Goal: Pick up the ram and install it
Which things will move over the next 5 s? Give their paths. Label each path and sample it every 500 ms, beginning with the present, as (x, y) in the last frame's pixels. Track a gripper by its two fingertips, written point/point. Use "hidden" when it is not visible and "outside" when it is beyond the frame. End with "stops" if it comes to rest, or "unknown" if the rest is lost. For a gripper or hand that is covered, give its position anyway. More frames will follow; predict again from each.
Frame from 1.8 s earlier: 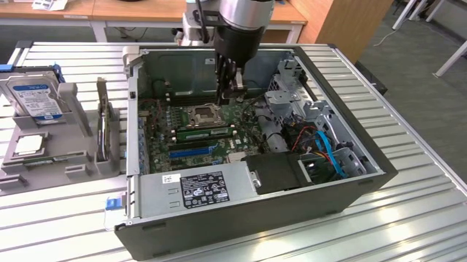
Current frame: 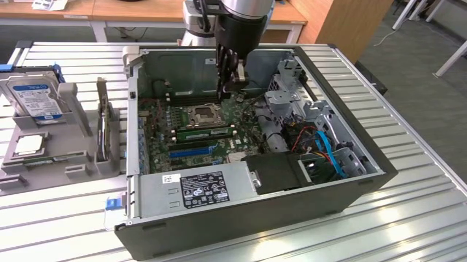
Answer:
gripper: (221, 92)/(223, 98) (221, 92)/(223, 98) (222, 94)/(223, 96) (222, 95)/(222, 95) (223, 95)/(223, 95) (228, 94)/(228, 94) (234, 94)/(234, 94) (238, 94)/(238, 94) (237, 97)/(237, 97) stops

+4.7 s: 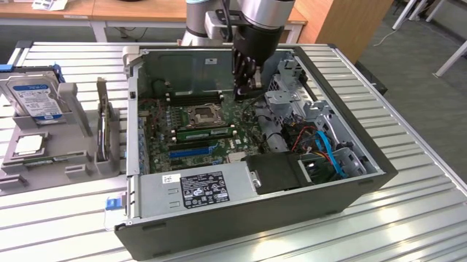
gripper: (237, 99)/(237, 99) (236, 100)/(236, 100) (236, 101)/(236, 102) (236, 103)/(236, 103) (236, 104)/(236, 104) (235, 105)/(235, 105) (235, 107)/(235, 107) (235, 108)/(235, 108) stops

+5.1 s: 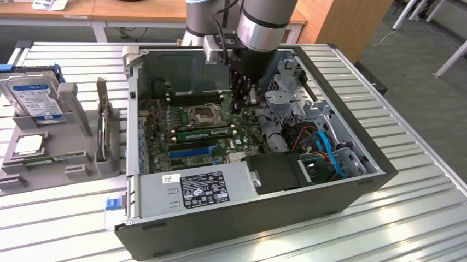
gripper: (234, 112)/(234, 112) (234, 113)/(234, 113) (234, 114)/(234, 114) (233, 116)/(233, 116) (233, 117)/(233, 117) (233, 118)/(233, 118) (232, 119)/(232, 119) (232, 120)/(232, 120) stops

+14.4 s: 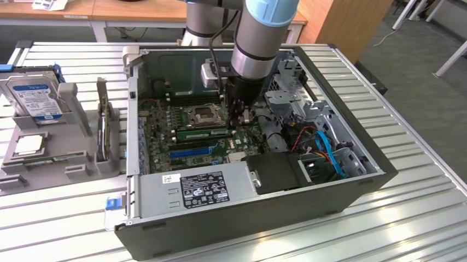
gripper: (230, 128)/(230, 128) (230, 128)/(230, 128) (230, 128)/(230, 128) (230, 127)/(230, 127) (231, 124)/(231, 124) (231, 121)/(231, 121) (232, 120)/(232, 120) (232, 120)/(232, 120) (228, 120)/(228, 120) (222, 121)/(222, 121) (216, 121)/(216, 121)

